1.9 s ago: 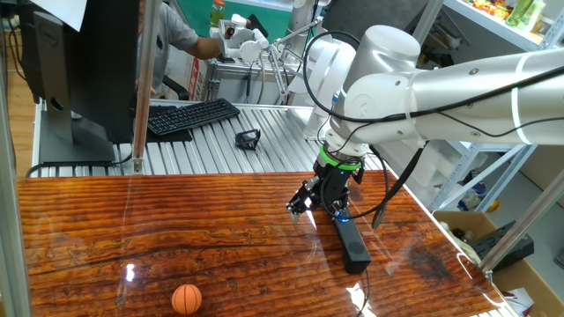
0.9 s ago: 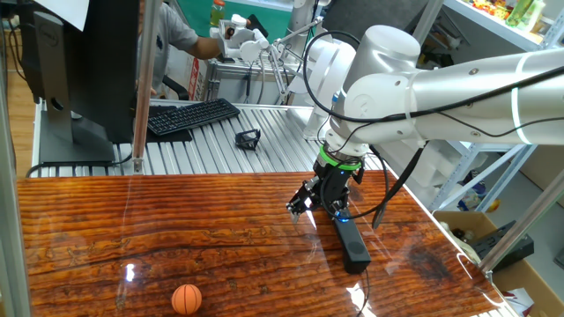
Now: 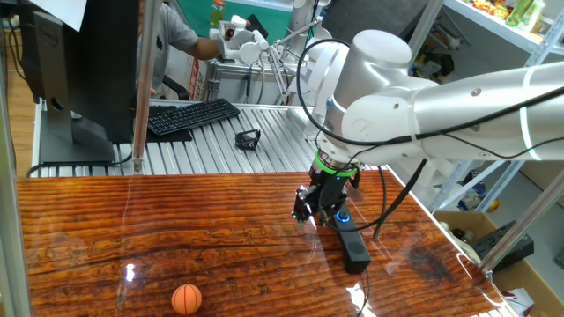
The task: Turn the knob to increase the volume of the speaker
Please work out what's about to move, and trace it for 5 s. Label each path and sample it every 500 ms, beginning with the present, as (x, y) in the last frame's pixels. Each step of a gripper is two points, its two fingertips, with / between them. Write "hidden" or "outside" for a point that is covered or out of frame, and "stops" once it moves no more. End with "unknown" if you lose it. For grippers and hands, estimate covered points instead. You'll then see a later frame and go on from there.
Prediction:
gripper: (298, 230)/(319, 226) (306, 229)/(310, 229) (308, 229)/(308, 229) (307, 230)/(307, 230) (308, 231)/(308, 231) (313, 227)/(313, 227) (317, 219)/(317, 219) (322, 211)/(322, 211) (327, 207)/(327, 207) (332, 202)/(332, 202) (339, 201)/(339, 201)

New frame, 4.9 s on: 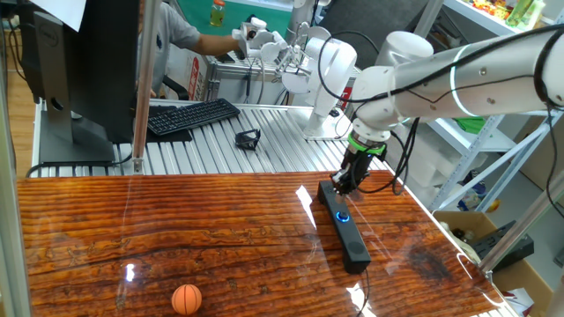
gripper: (338, 201)/(338, 201) (336, 214)/(336, 214) (335, 213)/(335, 213) (336, 214)/(336, 214) (336, 214)/(336, 214) (335, 215)/(335, 215) (335, 216)/(335, 216) (333, 220)/(333, 220) stops

